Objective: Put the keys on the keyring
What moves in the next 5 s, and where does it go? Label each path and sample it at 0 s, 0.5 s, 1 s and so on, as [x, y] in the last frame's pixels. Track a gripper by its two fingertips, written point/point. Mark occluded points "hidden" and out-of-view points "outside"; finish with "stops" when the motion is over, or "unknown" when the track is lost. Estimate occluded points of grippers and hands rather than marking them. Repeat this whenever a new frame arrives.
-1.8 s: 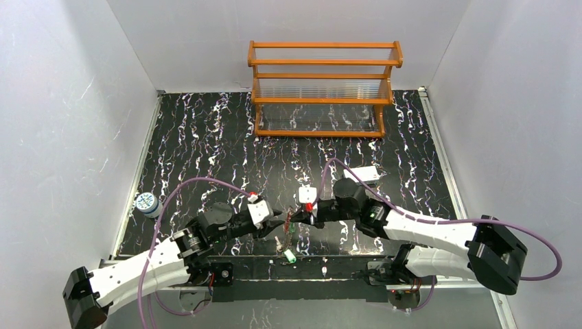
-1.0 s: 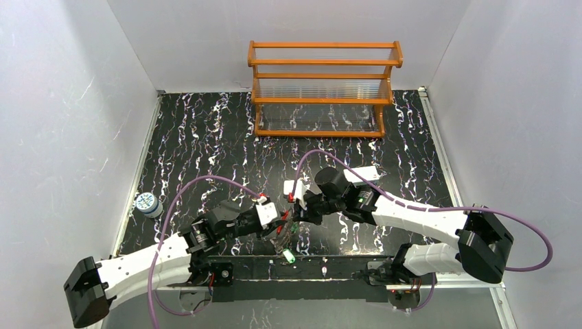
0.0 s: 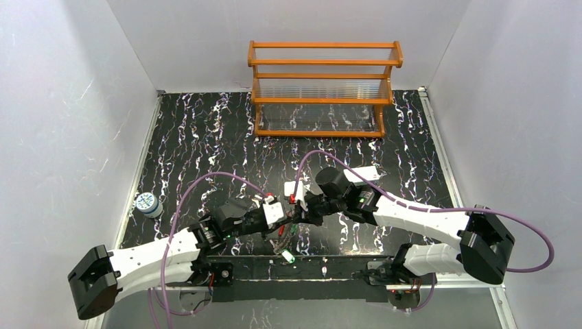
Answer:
robot's left gripper: [293, 220]/[293, 220] [288, 217]/[288, 217] [287, 216]/[287, 216] [289, 218]/[289, 218] [289, 218]/[289, 218] [286, 210]/[288, 216] [287, 217]/[289, 221] [293, 217]/[294, 220] [295, 220]/[295, 221] [294, 221]/[294, 221] [289, 220]/[289, 220]
robot's right gripper: [292, 221]/[292, 221] [293, 219]/[294, 209] [292, 220]/[292, 213] [290, 221]/[290, 215] [290, 218]/[290, 218] [293, 219]/[293, 219] [293, 220]/[293, 220] [294, 222]/[294, 222] [295, 222]/[295, 222] [294, 223]/[293, 219] [295, 219]/[295, 209]

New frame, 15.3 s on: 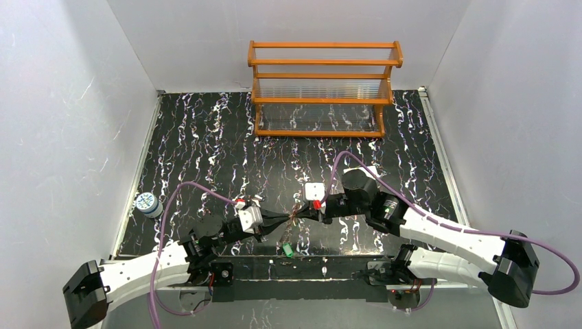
keyring with tagged keys: [289, 230] [288, 230] [289, 230] [290, 229] [284, 226] [278, 222] [281, 230] [284, 228] [287, 226] stops
robot's left gripper: [290, 217]/[290, 217] [289, 216]/[289, 216] [290, 217]/[290, 217] [290, 215]/[290, 215] [283, 211]/[283, 211] [279, 208]/[279, 208] [291, 207]/[291, 207] [289, 195]/[300, 205] [275, 191]/[297, 199] [265, 204]/[287, 207] [265, 212]/[281, 213]
robot's right gripper: [295, 216]/[295, 215] [294, 217]/[294, 217] [293, 220]/[293, 215] [296, 216]/[296, 205] [296, 222]/[298, 197] [294, 220]/[299, 190] [298, 218]/[305, 189] [301, 208]/[314, 183] [300, 200]/[320, 184] [297, 208]/[316, 199] [298, 212]/[305, 210]

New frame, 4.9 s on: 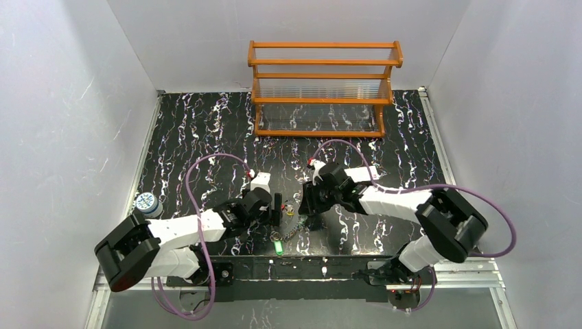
robot's right gripper: [298, 212]/[307, 209] [290, 199]/[296, 197] [296, 203]/[307, 200] [301, 219]/[305, 218] [293, 226]/[296, 223] [293, 224]/[298, 221] [295, 212]/[303, 209] [287, 227]/[290, 226] [295, 206]/[303, 203] [293, 220]/[295, 220] [289, 209]/[295, 206]

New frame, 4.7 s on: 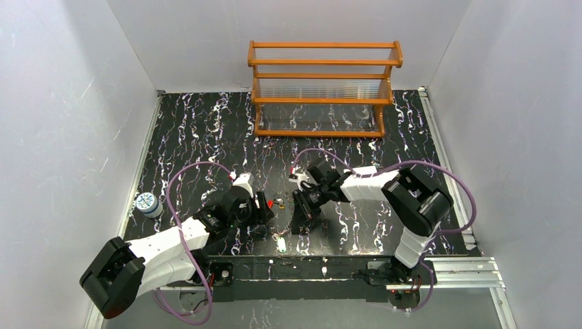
robot's left gripper: [260, 214]/[273, 213] [260, 214]/[273, 213] [260, 214]/[273, 213] [260, 214]/[272, 213] [260, 214]/[272, 213] [266, 214]/[275, 213] [278, 214]/[283, 213] [287, 216]/[291, 215] [291, 219]/[295, 218] [293, 216]/[297, 215] [292, 212]/[298, 211]
robot's right gripper: [291, 227]/[293, 227] [288, 202]/[293, 199] [292, 206]/[295, 205] [291, 220]/[292, 219] [293, 211]/[299, 208] [296, 215]/[301, 212] [295, 216]/[299, 214] [296, 215]/[301, 212] stops

